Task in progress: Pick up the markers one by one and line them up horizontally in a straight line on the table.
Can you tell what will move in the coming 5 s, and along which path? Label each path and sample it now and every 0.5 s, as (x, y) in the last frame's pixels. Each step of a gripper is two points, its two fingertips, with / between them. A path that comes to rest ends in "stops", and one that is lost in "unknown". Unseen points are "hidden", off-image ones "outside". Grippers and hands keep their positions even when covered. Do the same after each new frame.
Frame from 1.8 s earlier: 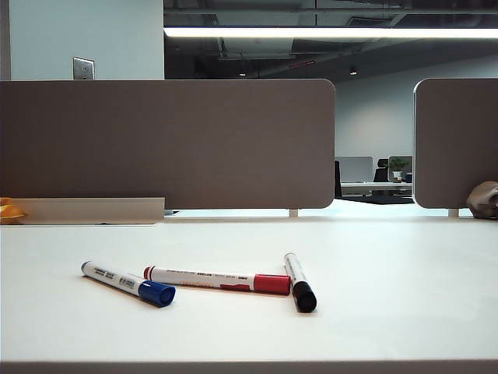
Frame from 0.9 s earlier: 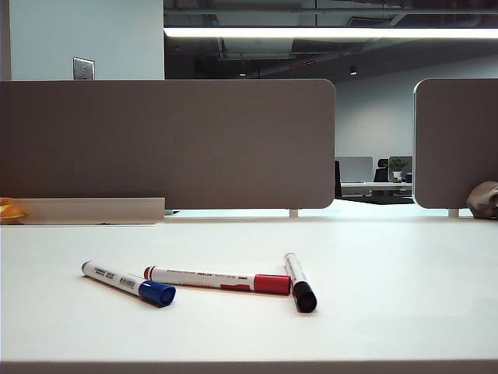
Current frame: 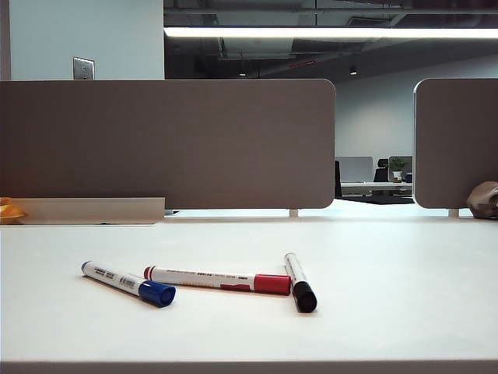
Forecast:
robot's left gripper: outside outside outside (37, 94)/(39, 93) (65, 182)/(75, 178) (75, 194)/(85, 190) (69, 202)/(79, 199) (68, 202)/(78, 199) (51, 203)/(60, 202) (58, 173)/(59, 173) (64, 153)/(66, 153)
robot's right gripper: outside outside (427, 21)/(427, 22) (337, 149)/(339, 150) (334, 191)/(338, 193) (310, 188)/(316, 192) (262, 231)/(274, 235) (265, 207)/(285, 208) (285, 224)/(307, 224) (281, 258)/(304, 257) (278, 263)/(300, 262)

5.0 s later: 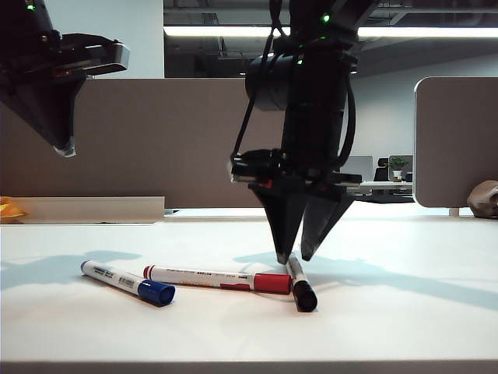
white marker with black cap: (300, 284) (330, 279) (382, 279) (423, 280) (408, 284) (403, 289) (438, 301) (444, 306) (416, 300) (396, 295) (395, 295)
robot's left gripper: (64, 153)/(66, 153) (60, 154)/(61, 154) (60, 153)/(62, 153) (67, 137)/(69, 137) (70, 126)/(71, 126) (70, 126)/(71, 126) (71, 120)/(72, 120) (70, 116)/(72, 116) (71, 112)/(73, 112) stops
robot's right gripper: (278, 262)/(300, 260) (292, 277)/(309, 275) (365, 280)/(374, 277) (395, 282)/(401, 279) (375, 286)/(379, 285) (365, 288)/(367, 287) (378, 296)/(378, 295) (416, 315)/(413, 313) (383, 309)/(382, 305) (365, 305)/(364, 301) (362, 306)/(362, 301)

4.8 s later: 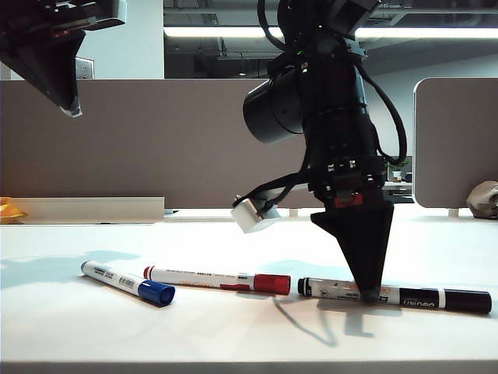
white marker with black cap: (395, 295) (394, 294) (391, 285) (392, 286) (387, 292) stops
robot's left gripper: (71, 112)/(73, 112) (71, 112)/(73, 112) (70, 112)/(72, 112) (70, 113)/(72, 113) (70, 113)/(72, 113) (70, 112)/(72, 112) (69, 113)/(71, 113) (69, 113)/(71, 113) (65, 112)/(67, 112) (13, 31)/(15, 31) outside
robot's right gripper: (363, 305)/(363, 300) (358, 306)/(358, 301) (303, 289)/(306, 283) (314, 290)/(317, 284) (308, 293)/(311, 289) (304, 295)/(307, 291) (303, 296)/(309, 289) (300, 292)/(310, 282) (292, 248)/(303, 241) (208, 177)/(223, 183) (177, 178)/(178, 179)

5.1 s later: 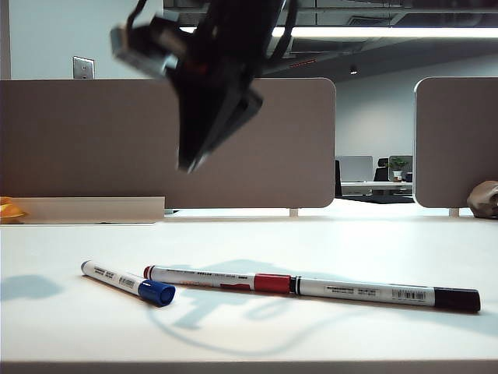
white marker with blue cap: (129, 284) (129, 284) (129, 284) (129, 284) (129, 284) (129, 284) (129, 284) (127, 283) (121, 282) (75, 281) (90, 268)
robot's left gripper: outside (15, 30)/(11, 28) (42, 101)/(26, 102) (92, 185)/(71, 189) (108, 218)/(83, 223) (120, 240)/(96, 246) (126, 265)/(102, 271) (127, 277)/(106, 283) (116, 281)/(101, 286) (69, 283)/(53, 286) (86, 269)/(74, 274)
robot's right gripper: (179, 169)/(181, 170) outside outside outside outside outside outside outside outside outside outside

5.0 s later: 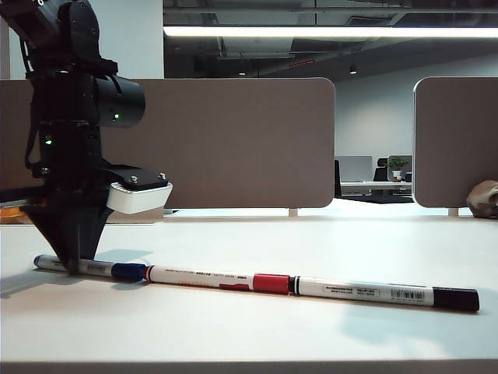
white marker with blue cap: (90, 267) (90, 267) (90, 267) (82, 270) (75, 273) (76, 272) (88, 268) (96, 265) (93, 266) stops
robot's left gripper: (86, 269)/(74, 274) (86, 269)/(73, 275) (91, 267)/(69, 276) (83, 266)/(60, 274) (87, 248)/(65, 257) (84, 250)/(62, 258) (89, 249)/(68, 258) (94, 257)/(73, 266) (94, 260)/(74, 269) (95, 260)/(75, 269) (95, 255)/(76, 264)

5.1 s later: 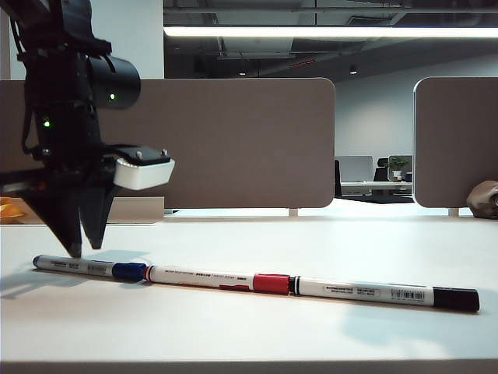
robot's left gripper: (96, 251)/(77, 260) (109, 155)/(108, 156) outside outside outside (51, 125)/(52, 125) (37, 150)/(39, 150) (15, 184)/(17, 184) (2, 199)/(4, 199) outside outside
robot's right gripper: outside outside outside outside outside (425, 15)/(426, 16) (424, 74)/(425, 75) (432, 157)/(433, 158) (452, 223)/(453, 224) (461, 245)/(462, 245) (461, 245)/(462, 245)

